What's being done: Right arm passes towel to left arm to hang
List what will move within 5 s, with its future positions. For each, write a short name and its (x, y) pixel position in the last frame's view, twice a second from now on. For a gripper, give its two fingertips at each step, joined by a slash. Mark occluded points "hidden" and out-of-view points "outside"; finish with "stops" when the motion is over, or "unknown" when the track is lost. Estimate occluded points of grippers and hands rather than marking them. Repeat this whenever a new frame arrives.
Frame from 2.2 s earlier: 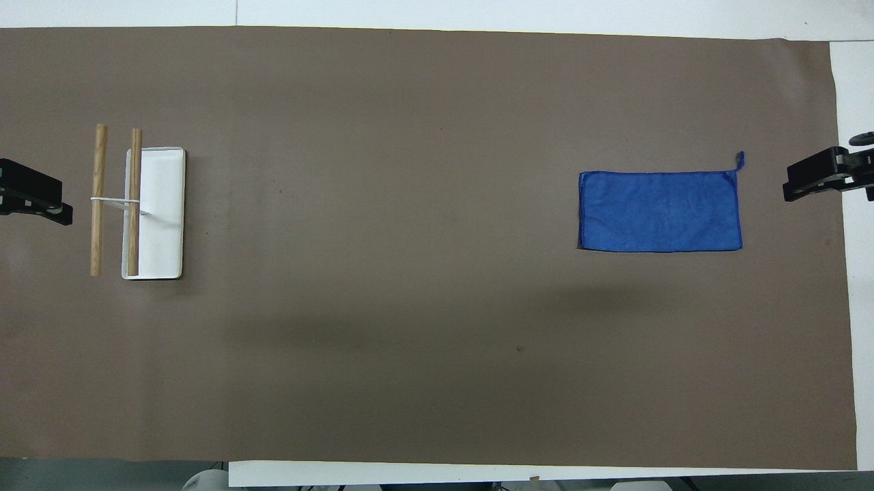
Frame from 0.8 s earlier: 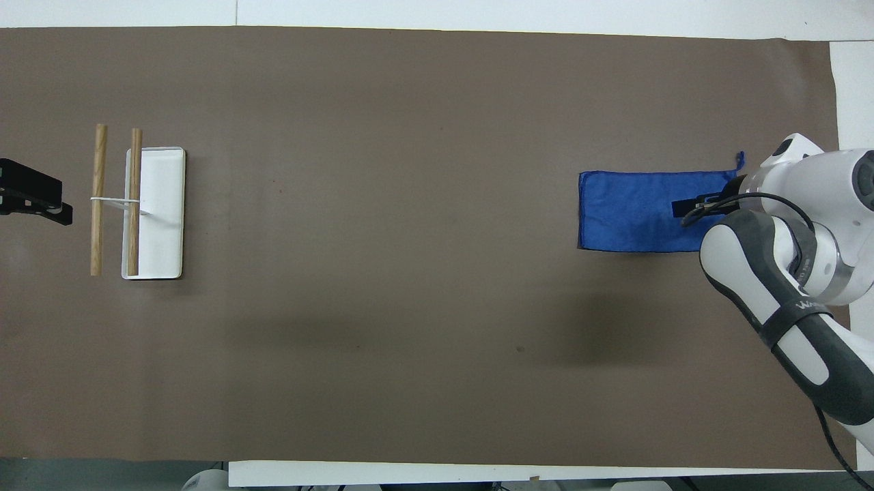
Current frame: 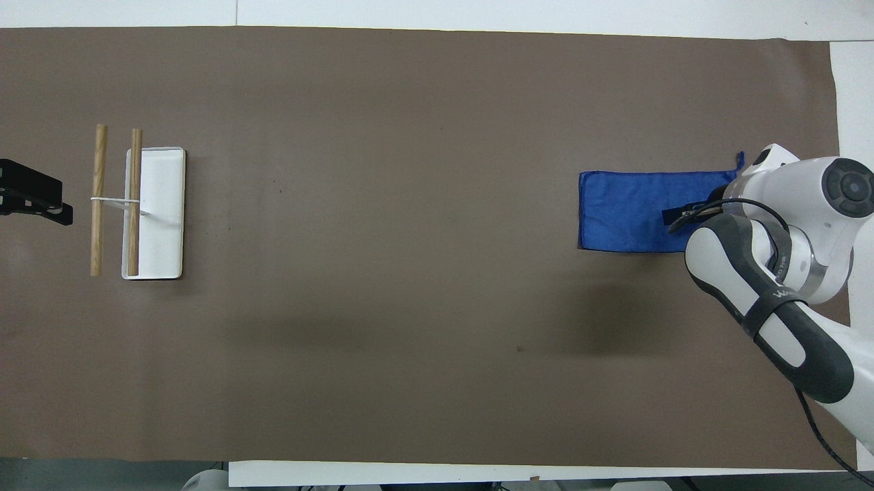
blue towel: (661, 211) (662, 211) (639, 218) (556, 234) (451, 250) (318, 219) (301, 217) (292, 215) stops
robot's left gripper: (61, 215)/outside (61, 215)/outside (61, 215)/outside (61, 215)/outside (62, 217)/outside (120, 182)/(67, 239) (191, 184)/(197, 252) (250, 202)/(270, 261) (263, 205)/(276, 235) (271, 218)/(271, 219) (271, 218)/(271, 219)
robot's right gripper: (707, 210)/(665, 217) (692, 211)/(677, 214) (675, 218)/(672, 219) (601, 224)/(598, 223) (469, 231)/(466, 228) (337, 196)/(336, 192) (321, 192)/(320, 187) (316, 194)/(315, 189) (312, 194)/(311, 190) (312, 195)/(311, 190) (314, 211)/(310, 194)

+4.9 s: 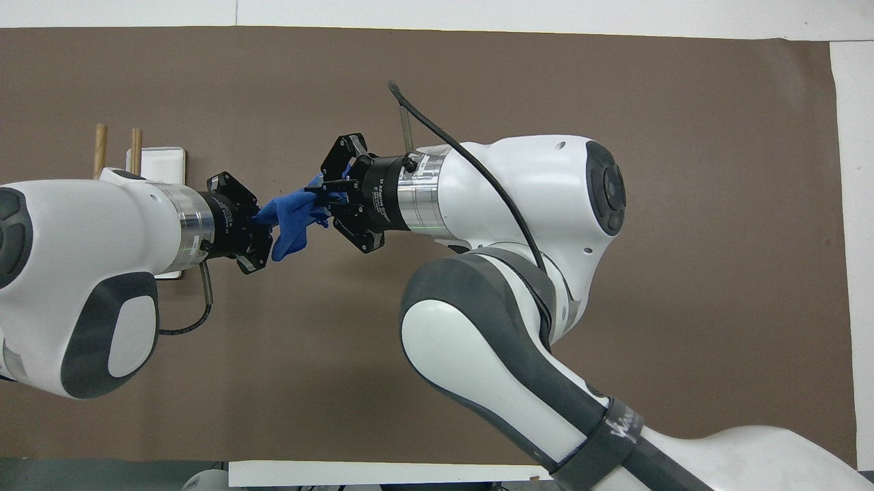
blue towel: (292, 218) (293, 235) (220, 206) (171, 196) (136, 186) (111, 176) (102, 179) (106, 186) (115, 189) (132, 188) (132, 188)
robot's left gripper: (271, 218)/(271, 219) (257, 209)/(257, 211) (181, 182)/(182, 183) (119, 178)/(119, 179) (73, 155)/(73, 157) (42, 143)/(42, 144) (25, 141)/(24, 142) (13, 169)/(12, 170) (7, 164)/outside outside (20, 190)/outside
robot's right gripper: (312, 201)/(310, 192) (360, 238)/(328, 188) (512, 207)/(456, 184) (745, 206)/(680, 203) (873, 188)/(802, 191) (837, 180)/(762, 182) (852, 181)/(776, 181) stops

